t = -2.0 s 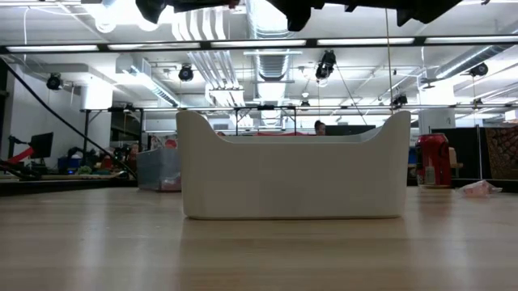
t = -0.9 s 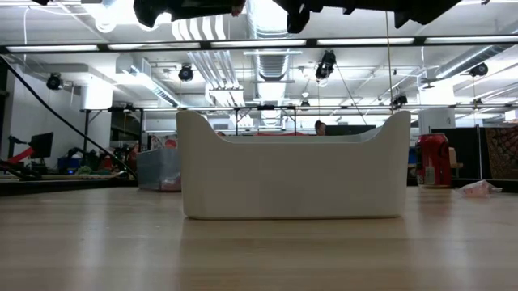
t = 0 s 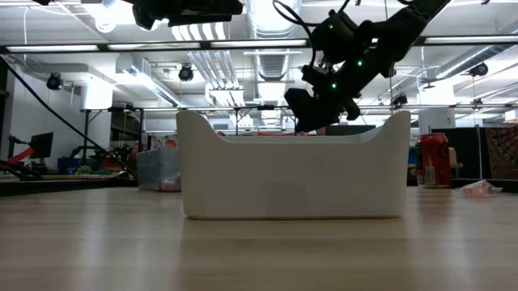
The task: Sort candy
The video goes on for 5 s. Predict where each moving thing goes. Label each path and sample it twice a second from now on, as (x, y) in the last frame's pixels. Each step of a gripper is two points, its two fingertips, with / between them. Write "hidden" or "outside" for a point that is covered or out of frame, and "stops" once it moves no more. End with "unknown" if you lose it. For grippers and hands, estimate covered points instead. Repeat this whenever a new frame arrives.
pink candy in clear wrapper: (479, 188) (479, 188) (479, 188) (479, 188) (479, 188) (480, 190) (480, 192) (447, 161) (368, 86) (290, 11) (274, 9)
robot's left gripper: (229, 15)/(238, 9) (229, 17)/(238, 12) (216, 25)/(220, 20) (151, 82)/(146, 81) (148, 88)/(144, 88) (148, 85)/(144, 85) (148, 84)/(144, 84) (156, 70)/(152, 69) (185, 4)/outside outside outside
robot's right gripper: (297, 130)/(303, 130) (294, 130)/(306, 130) (284, 98)/(293, 106) (341, 107)/(347, 124) (472, 153)/(479, 150) (471, 174)/(481, 169) (475, 196)/(482, 192) (467, 185)/(467, 185) (367, 99)/(367, 99) (295, 7)/(295, 7) outside

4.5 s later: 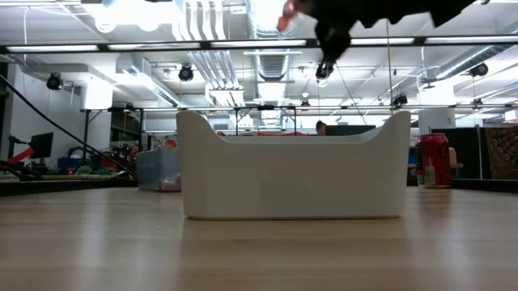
pink candy in clear wrapper: (290, 11) (274, 9) (258, 6) (251, 6) (242, 13) (205, 55) (163, 137) (167, 157) hidden hidden hidden
robot's left gripper: outside outside (250, 11)/outside outside outside (196, 45)/(196, 45) (163, 126)/(163, 126) (156, 147)/(156, 147) (158, 151)/(159, 153) (156, 139)/(158, 142) (175, 95)/(177, 95)
robot's right gripper: (295, 7)/(295, 7) outside outside outside outside (261, 38)/(263, 56) (263, 44)/(265, 61) (264, 48)/(267, 65) (265, 51)/(268, 68) (281, 65)/(285, 82) (352, 95)/(358, 107)

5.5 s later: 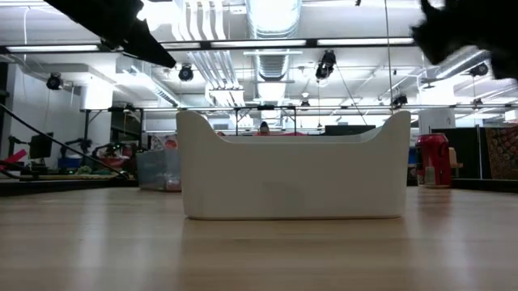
silver and teal candy packet: hidden hidden hidden hidden hidden hidden hidden (372, 16) (319, 54) hidden hidden
robot's left gripper: (172, 64)/(173, 64) (171, 63)/(172, 63) (171, 63)/(173, 63) (171, 63)/(173, 63) (171, 63)/(173, 63) (171, 64)/(173, 64) (176, 66)/(178, 66) (178, 52)/(179, 50) (163, 13)/(160, 7) (154, 3)/outside outside
robot's right gripper: outside outside outside outside outside outside (514, 57)/(514, 58) outside (308, 59)/(308, 60) (303, 67)/(303, 74) (294, 38)/(294, 49)

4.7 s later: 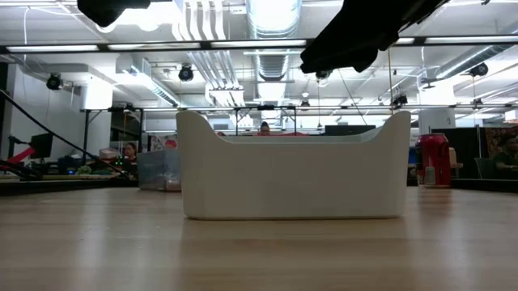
silver and blue candy packet: hidden hidden hidden hidden hidden hidden (49, 129) (148, 26) (193, 5) (204, 8) (236, 37)
robot's left gripper: (146, 3)/outside outside outside outside outside outside (70, 112)/(67, 113) (156, 6)/(156, 6) (197, 10)/(197, 10) (205, 10)/(205, 10) (203, 9)/(204, 9)
robot's right gripper: (303, 63)/(303, 72) (288, 23)/(288, 35) (289, 23)/(288, 34) (289, 24)/(288, 36) (289, 24)/(289, 36) (288, 26)/(288, 37) (283, 25)/(283, 37) outside/(239, 11) outside outside (235, 8)/(235, 9)

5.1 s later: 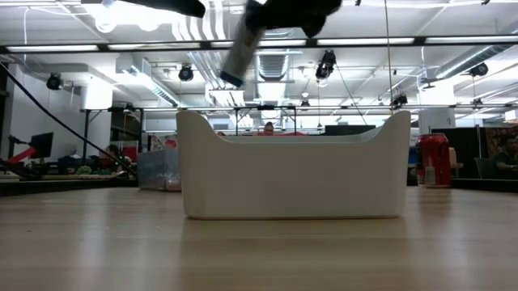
silver and blue candy packet: (244, 44) (278, 137) hidden hidden hidden hidden hidden hidden hidden hidden hidden
slim red and white candy: hidden hidden hidden hidden hidden hidden hidden (129, 12) (147, 11) (159, 12) (176, 27)
robot's left gripper: (201, 10)/(201, 10) (183, 38)/(180, 39) (108, 79)/(81, 71) outside outside outside outside (119, 26)/(118, 26) (152, 9)/(151, 9) (167, 18)/(167, 18) (168, 19)/(167, 18)
robot's right gripper: (247, 27)/(247, 28) (282, 62)/(281, 68) (284, 60)/(280, 71) (288, 63)/(284, 73) (293, 67)/(289, 77) (292, 66)/(289, 76) (280, 60)/(277, 72) (213, 35)/(217, 49) outside outside outside

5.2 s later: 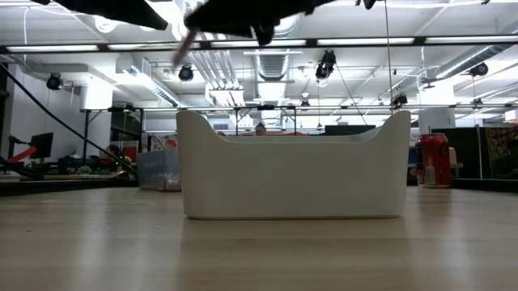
slim red and white candy: (189, 40) (265, 132) hidden hidden hidden hidden hidden hidden hidden hidden hidden
robot's left gripper: (165, 24)/(163, 24) (154, 41)/(153, 42) (153, 43)/(152, 44) (153, 43)/(152, 44) (154, 42)/(152, 45) (159, 31)/(158, 37) (161, 32)/(160, 40) (161, 33)/(161, 40) (161, 27)/(163, 33) (161, 28)/(163, 34) (161, 38)/(161, 41)
robot's right gripper: (185, 24)/(187, 25) (265, 130)/(267, 130) (264, 140)/(273, 142) (285, 76)/(289, 98) (459, 68)/(460, 98) outside outside outside outside outside (512, 145)/(512, 145)

